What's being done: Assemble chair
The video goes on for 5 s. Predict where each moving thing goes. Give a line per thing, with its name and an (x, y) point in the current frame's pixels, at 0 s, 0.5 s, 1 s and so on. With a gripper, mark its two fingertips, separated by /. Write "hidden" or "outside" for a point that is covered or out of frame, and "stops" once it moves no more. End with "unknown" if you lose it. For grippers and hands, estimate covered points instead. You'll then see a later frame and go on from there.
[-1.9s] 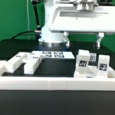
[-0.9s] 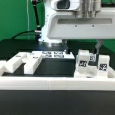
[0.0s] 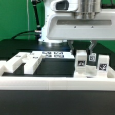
white chair leg: (81, 62) (82, 62) (84, 62) (86, 63) (88, 63) (88, 63) (88, 63) (88, 63) (88, 63) (87, 63) (87, 64)
white chair seat: (91, 73) (93, 73) (95, 74) (96, 74) stops
white chair leg: (103, 66) (106, 66) (109, 66) (110, 67) stops
gripper: (76, 54)/(86, 54) (76, 54)/(86, 55) (81, 54)/(89, 56) (84, 54)/(90, 56) (88, 54)/(90, 57) (86, 53)/(93, 58) (80, 54)/(98, 58) (77, 55)/(99, 58) (76, 56)/(99, 57) (82, 56)/(92, 56) (82, 56)/(92, 57)

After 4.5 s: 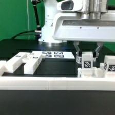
gripper: (82, 56)/(92, 56) (82, 56)/(92, 57) (83, 56)/(90, 58) (85, 56)/(88, 58) (86, 55)/(88, 58) (84, 54)/(95, 59) (80, 55)/(99, 58) (76, 56)/(99, 57) (82, 56)/(93, 57) (82, 56)/(91, 58) (84, 56)/(90, 58)

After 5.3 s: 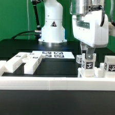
gripper: (86, 56)/(89, 58) (88, 56)/(88, 59) (86, 55)/(93, 60) (81, 55)/(98, 59) (78, 56)/(100, 58) (79, 57)/(97, 58) (83, 57)/(92, 58) (84, 57)/(92, 59) (86, 57)/(91, 60) (88, 57)/(90, 60) (85, 56)/(94, 61)

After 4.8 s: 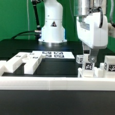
white chair leg: (89, 66) (89, 66) (89, 66) (89, 66) (89, 66) (86, 66) stops
gripper: (87, 56)/(92, 61) (83, 56)/(96, 61) (80, 56)/(100, 60) (78, 57)/(101, 59) (75, 58)/(98, 59) (82, 58)/(92, 59) (82, 58)/(90, 60) (83, 58)/(88, 60) (81, 57)/(90, 61) (80, 57)/(97, 61) (77, 58)/(99, 60)

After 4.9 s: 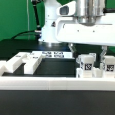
gripper: (77, 57)/(98, 60) (76, 58)/(98, 59) (74, 59)/(96, 59) (80, 59)/(90, 59) (81, 58)/(91, 60) (83, 58)/(90, 60) (84, 58)/(89, 60) (80, 57)/(96, 62) (77, 58)/(99, 61) (75, 59)/(97, 60) (76, 60)/(93, 60)

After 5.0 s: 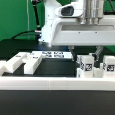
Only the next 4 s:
white chair leg: (87, 67) (86, 66) (84, 66) (85, 67) stops
gripper: (76, 60)/(93, 60) (80, 60)/(90, 60) (80, 59)/(89, 60) (82, 59)/(89, 61) (85, 59)/(89, 61) (82, 57)/(94, 63) (78, 58)/(98, 62) (77, 59)/(99, 61) (75, 60)/(97, 60)

